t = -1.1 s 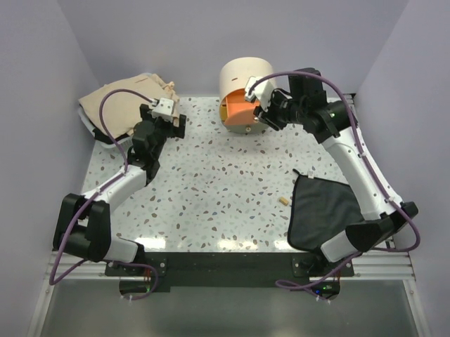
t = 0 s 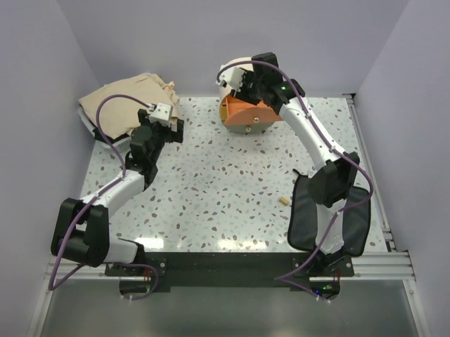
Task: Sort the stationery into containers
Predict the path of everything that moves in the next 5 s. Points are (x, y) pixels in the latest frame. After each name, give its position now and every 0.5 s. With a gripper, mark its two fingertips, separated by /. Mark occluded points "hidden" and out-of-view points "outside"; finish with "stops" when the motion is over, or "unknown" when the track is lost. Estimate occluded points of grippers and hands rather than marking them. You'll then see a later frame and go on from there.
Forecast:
robot's left gripper: (157, 114)/(182, 121) (157, 114)/(181, 121) (157, 114)/(182, 121) (158, 114)/(182, 121) (159, 114)/(183, 121) (159, 113)/(183, 120) (161, 109)/(185, 116) stops
robot's right gripper: (246, 94)/(249, 84) (259, 104)/(268, 86) (286, 182)/(289, 169) (282, 206)/(286, 193) (281, 204)/(286, 193) (281, 200)/(281, 199) (263, 108)/(264, 107) (247, 103)/(251, 95) (254, 99)/(254, 99) (248, 123)/(248, 123) (247, 108)/(247, 108)

